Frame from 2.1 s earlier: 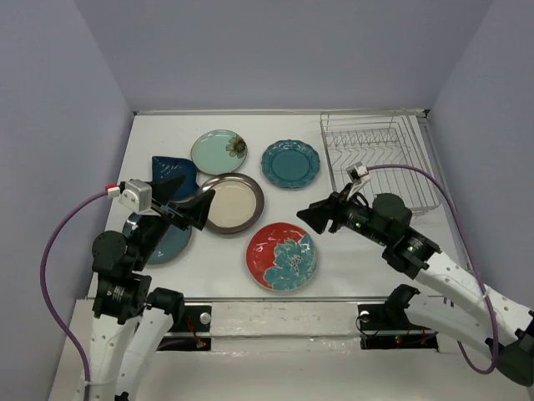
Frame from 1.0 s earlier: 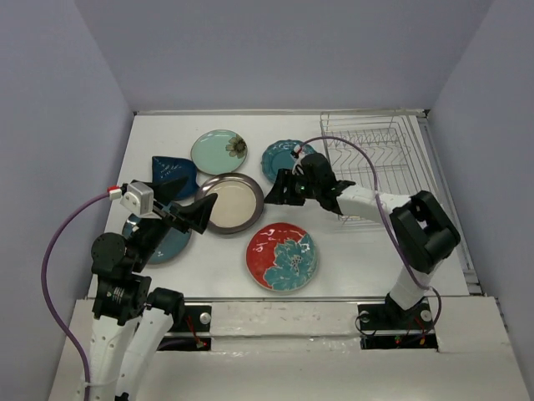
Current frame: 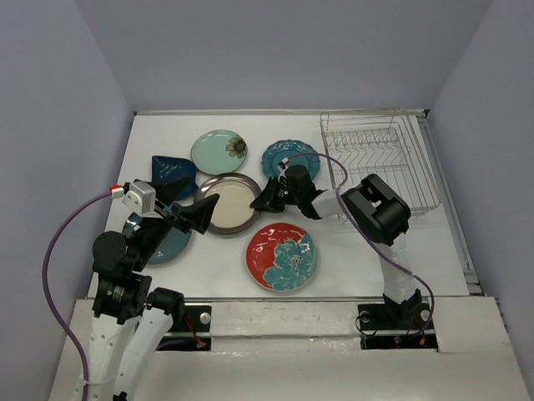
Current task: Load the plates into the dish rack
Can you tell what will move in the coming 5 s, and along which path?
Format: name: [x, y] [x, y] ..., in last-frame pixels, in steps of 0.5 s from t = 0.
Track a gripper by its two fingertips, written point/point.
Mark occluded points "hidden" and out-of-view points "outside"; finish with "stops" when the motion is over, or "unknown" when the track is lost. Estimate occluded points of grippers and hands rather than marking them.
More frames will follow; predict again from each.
cream plate with grey rim: [228, 203] [239, 202] [321, 119] [399, 113] [416, 116] [416, 117] [405, 131] stops
robot's left gripper: [191, 176]/[218, 192] [190, 176]/[217, 192] [189, 182]/[216, 201] [192, 189]/[217, 213] [194, 191]/[218, 216] [193, 191]/[218, 215] [193, 191]/[218, 215] [191, 190]/[217, 213] [190, 188]/[216, 208] stops
robot's right gripper: [250, 206]/[252, 207] [261, 201]/[262, 201] [348, 123]/[349, 123] [436, 113]/[437, 113] [441, 107]/[443, 107] [439, 113]/[440, 113] [425, 128]/[426, 128] [412, 112]/[439, 114] [315, 135]/[332, 134] [302, 256]/[318, 257] [305, 273]/[317, 279]

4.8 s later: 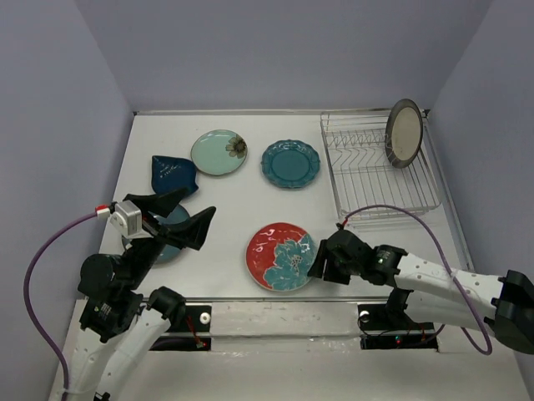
red plate with teal flower: [281, 256] [276, 254] [272, 251] [302, 183] [377, 111] [392, 110] [392, 127] [392, 135] [397, 134] stops
robot's left gripper: [188, 186]/[214, 204] [189, 185]/[216, 203] [190, 185]/[216, 203] [190, 185]/[216, 203] [191, 185]/[217, 204] [192, 186]/[218, 205] [192, 186]/[218, 205] [191, 185]/[217, 203] [205, 180]/[230, 188] [240, 190]/[253, 186] [254, 179]/[266, 172]
robot's right gripper: [309, 273]/[323, 277] [301, 269]/[309, 275] [295, 261]/[295, 262] [325, 174]/[326, 174] [403, 107]/[405, 107] [408, 110]/[409, 110] [411, 123]/[412, 123] [404, 134]/[405, 134] [393, 121]/[419, 126] [344, 138]/[369, 141] [328, 184]/[347, 184]

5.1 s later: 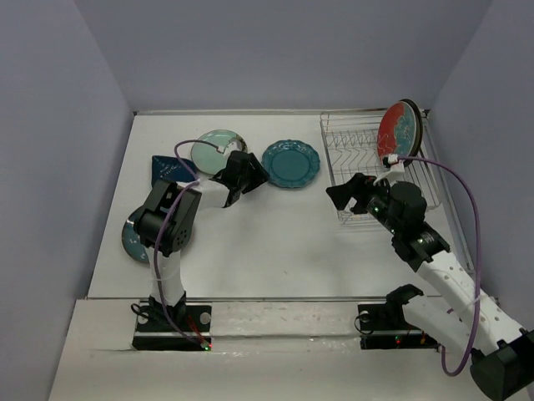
teal scalloped plate: [290, 164] [291, 165] [283, 172] [271, 177] [273, 190] [276, 198] [309, 166] [381, 116] [389, 124] [379, 134] [380, 137]
robot's left gripper: [256, 180]/[268, 173] [268, 167]/[272, 164] [263, 170]/[264, 170] [245, 178]/[246, 178] [242, 185]/[242, 185] [244, 192]/[245, 192] [201, 175]/[223, 181] [181, 197]/[209, 200] stops
robot's right gripper: [326, 188]/[345, 188] [321, 192]/[339, 192] [318, 194]/[335, 193] [303, 193]/[319, 193] [294, 189]/[308, 188] [290, 195]/[291, 195] [325, 161]/[327, 161] [392, 117]/[397, 118] [401, 122]/[406, 122] [390, 133]/[394, 133] [382, 132]/[400, 133]

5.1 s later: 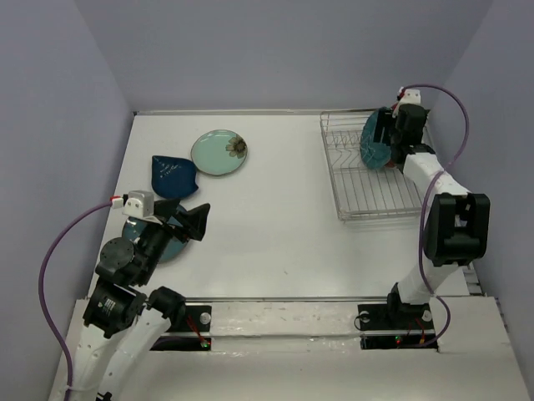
dark teal speckled plate: [157, 232] [157, 232] [157, 232] [157, 232] [170, 233] [194, 233] [317, 129] [365, 119] [369, 124] [377, 121] [366, 137]
robot's left gripper: [180, 197]/[208, 203] [176, 195]/[205, 199] [159, 191]/[190, 189] [158, 191]/[188, 189] [159, 190]/[189, 189] [157, 191]/[188, 189] [155, 192]/[186, 191] [159, 193]/[189, 194] stops
robot's right gripper: [382, 130]/[404, 131] [297, 124]/[317, 124] [203, 222]/[217, 220] [182, 224]/[192, 225] [182, 229]/[182, 230] [209, 236]/[209, 236] [338, 120]/[339, 120] [392, 117]/[393, 117] [392, 118]/[393, 117] [397, 116]/[398, 116] [383, 135]/[385, 135]

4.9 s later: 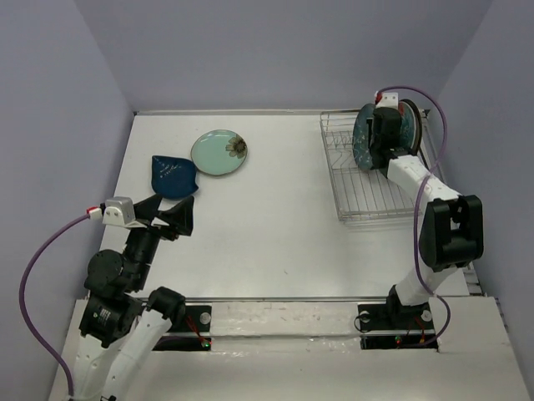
mint green flower plate: [219, 152] [219, 152] [219, 152] [219, 152] [220, 150] [239, 145] [244, 162] [251, 171] [262, 182] [286, 170] [362, 108]
robot's left gripper: [161, 193]/[191, 195] [186, 189]/[214, 186] [209, 195]/[227, 182] [213, 184]/[226, 166] [220, 175]/[227, 163] [229, 156]/[229, 156] [224, 174]/[224, 174] [223, 178]/[223, 177] [232, 186]/[232, 186] [208, 180]/[226, 177] [177, 191]/[204, 192]
robot's right gripper: [384, 134]/[385, 134] [371, 129]/[395, 134] [334, 166]/[356, 169] [312, 184]/[331, 183] [307, 187]/[324, 185] [306, 188]/[324, 185] [297, 190]/[314, 189] [281, 179]/[299, 180] [274, 182]/[285, 182] [294, 173]/[296, 173] [379, 107]/[383, 108]

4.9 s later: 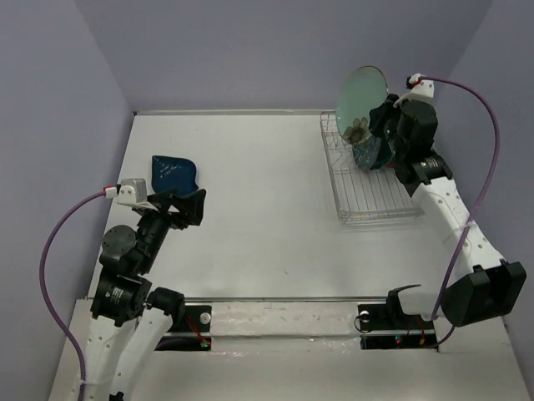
mint green flower plate: [362, 105] [364, 119] [362, 131] [361, 138] stops
navy leaf-shaped plate: [174, 176] [174, 176] [174, 176] [174, 176] [174, 176] [174, 176] [174, 176] [174, 176] [197, 178] [235, 190] [246, 197]
robot's left gripper: [176, 188]/[204, 189] [179, 193]/[206, 194] [180, 194]/[208, 196] [180, 194]/[207, 196] [187, 192]/[214, 192] [205, 189]/[226, 180] [172, 201]/[184, 180] [159, 203]/[165, 190] [173, 188]/[173, 187] [221, 198]/[221, 198] [226, 204]/[226, 204]
robot's right gripper: [371, 110]/[375, 111] [380, 118]/[384, 118] [374, 126]/[378, 126] [368, 139]/[371, 139] [355, 131]/[377, 136] [361, 126]/[385, 132] [320, 177]/[340, 176] [316, 176]/[334, 174] [303, 186]/[320, 182] [275, 195]/[294, 190] [262, 201]/[279, 198]

